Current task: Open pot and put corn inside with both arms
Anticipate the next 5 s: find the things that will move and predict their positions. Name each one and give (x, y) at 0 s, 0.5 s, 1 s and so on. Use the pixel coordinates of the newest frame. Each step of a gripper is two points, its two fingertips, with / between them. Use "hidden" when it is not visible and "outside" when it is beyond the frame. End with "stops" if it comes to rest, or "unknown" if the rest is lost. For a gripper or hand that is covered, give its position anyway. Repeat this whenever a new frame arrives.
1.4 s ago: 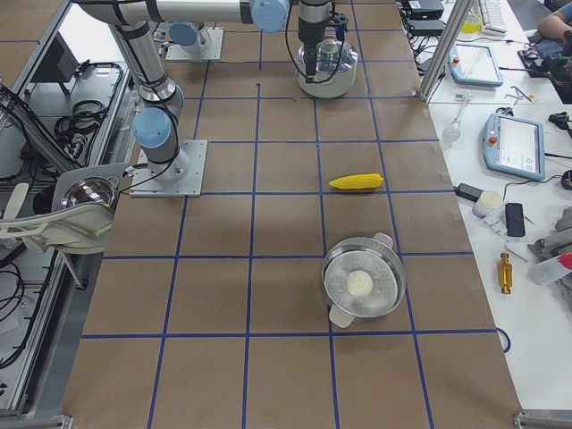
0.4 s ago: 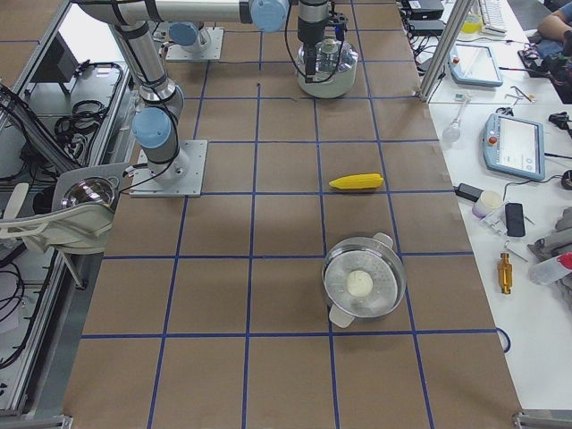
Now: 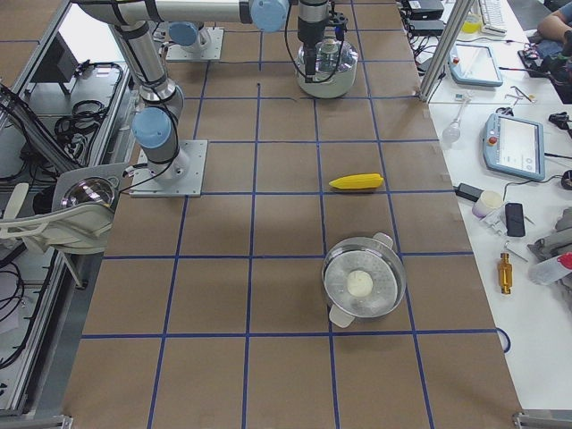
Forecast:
glass pot lid: (327, 52) (327, 52) (327, 52) (327, 52) (327, 52) (327, 52) (327, 52) (327, 50) (330, 30) (330, 17) (321, 15)
robot's left gripper: outside outside outside outside/(323, 0) (331, 22)/(334, 33) (332, 37)/(335, 48) (332, 41)/(334, 50) (332, 43)/(333, 49) (334, 28)/(336, 34) (336, 1)/(338, 7) outside/(329, 2)
robot's right gripper: (307, 65)/(308, 83) (307, 66)/(308, 83) (307, 66)/(308, 84) (307, 67)/(308, 84) (307, 67)/(308, 84) (307, 67)/(308, 84) (309, 70)/(311, 88) (318, 96)/(317, 114) (333, 117)/(333, 136) (341, 136)/(342, 155) (352, 153)/(354, 172)

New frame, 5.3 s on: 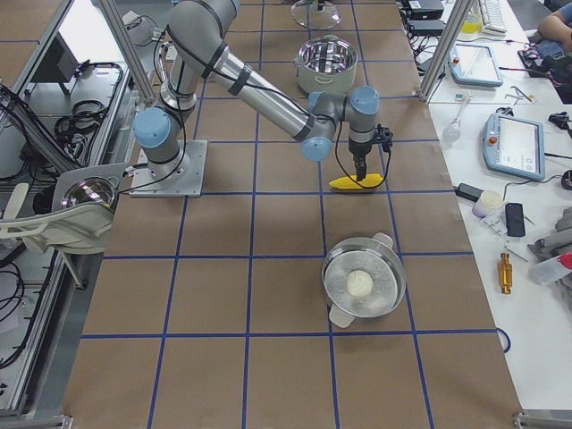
yellow corn cob: (357, 181) (357, 181) (359, 177) (369, 159) (359, 116) (346, 69) (336, 52) (331, 65) stops
robot's left gripper: (320, 7)/(321, 12) (317, 16)/(317, 21) (316, 17)/(316, 22) (317, 18)/(317, 23) (317, 19)/(317, 24) (316, 18)/(316, 24) (319, 9)/(319, 18) outside outside outside outside
robot's right gripper: (357, 162)/(359, 181) (358, 171)/(360, 190) (358, 177)/(360, 191) (371, 165)/(372, 172) (368, 93)/(368, 100) (349, 51)/(350, 56) (336, 49)/(337, 54) (331, 53)/(333, 62) (343, 49)/(345, 63) (343, 56)/(342, 71) (323, 62)/(323, 78)

